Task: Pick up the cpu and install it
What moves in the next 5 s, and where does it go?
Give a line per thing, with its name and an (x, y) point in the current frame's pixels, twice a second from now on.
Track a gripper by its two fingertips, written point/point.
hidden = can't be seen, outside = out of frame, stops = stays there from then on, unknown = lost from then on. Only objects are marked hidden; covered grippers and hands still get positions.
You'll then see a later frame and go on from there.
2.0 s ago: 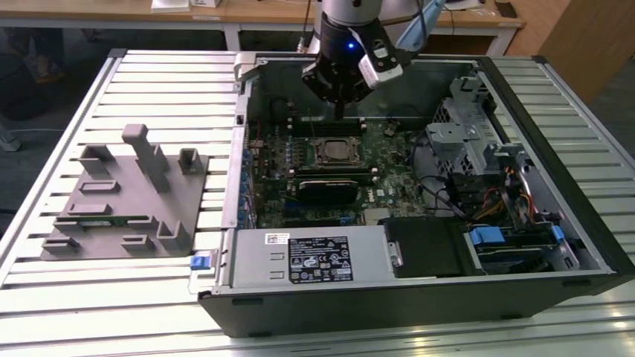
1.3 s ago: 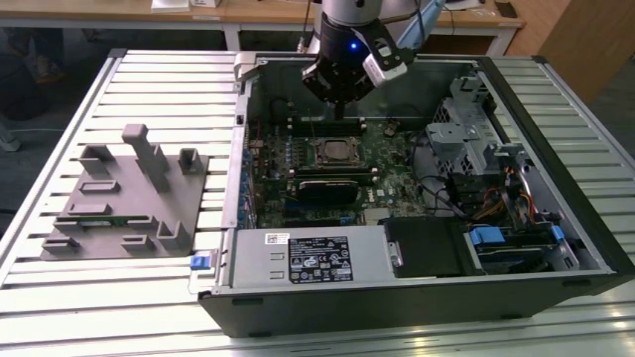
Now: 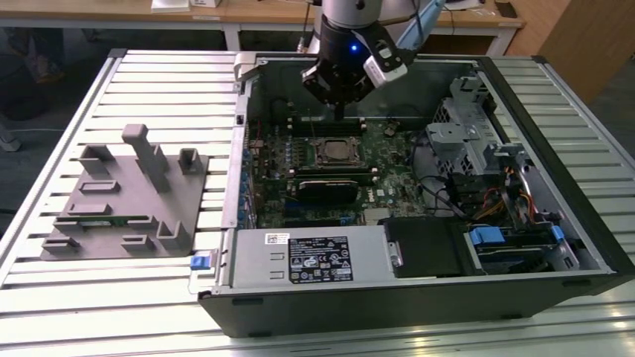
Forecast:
black robot gripper: (337, 120)/(341, 118) (336, 120)/(340, 119) (331, 121)/(335, 119) (324, 122)/(328, 120) (321, 123)/(325, 121) (317, 123)/(321, 121) (314, 124)/(318, 122) (312, 124)/(316, 122) (309, 125)/(313, 123) (305, 125)/(309, 123) (302, 124)/(306, 122)

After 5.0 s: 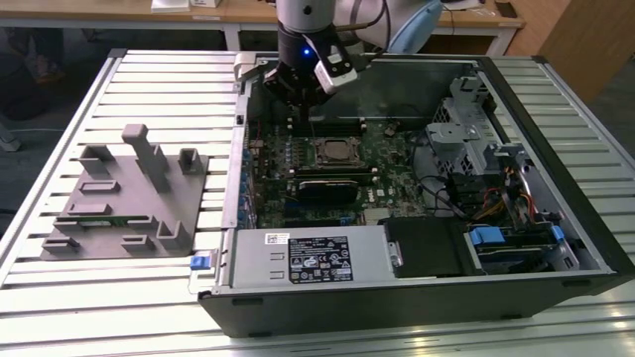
metal CPU socket lever: (313, 127) (313, 127) (313, 127) (313, 127) (314, 127) (315, 127) (316, 127) (324, 127) (332, 130) stops
black robot gripper: (302, 124)/(306, 122) (302, 123)/(306, 121) (302, 122)/(306, 120) (303, 120)/(306, 118) (306, 119)/(310, 117) (309, 119)/(313, 117) (312, 119)/(316, 117) (316, 119)/(320, 117) (319, 119)/(323, 117) stops

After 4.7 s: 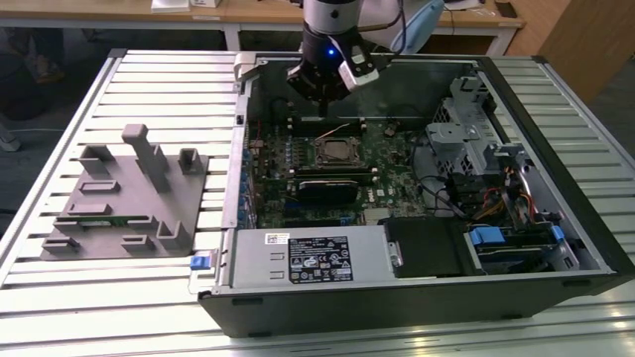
black robot gripper: (321, 118)/(325, 116) (321, 119)/(325, 117) (322, 120)/(326, 118) (323, 120)/(327, 118) (324, 120)/(328, 118) (325, 120)/(329, 118) (326, 121)/(330, 119) (328, 121)/(332, 119) (332, 123)/(336, 121) stops

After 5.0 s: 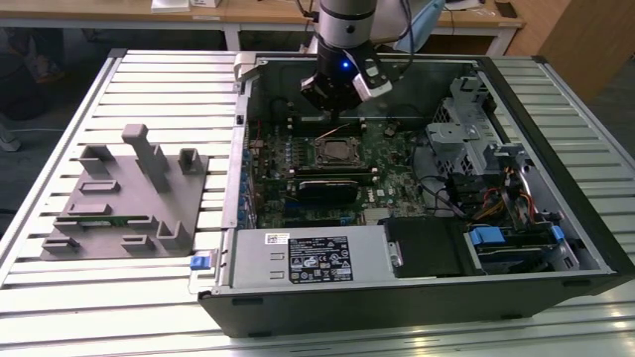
black robot gripper: (333, 126)/(337, 124) (335, 127)/(338, 125) (336, 128)/(340, 126) (337, 129)/(341, 127) (339, 130)/(343, 128) (340, 132)/(344, 130) (342, 133)/(346, 131) stops

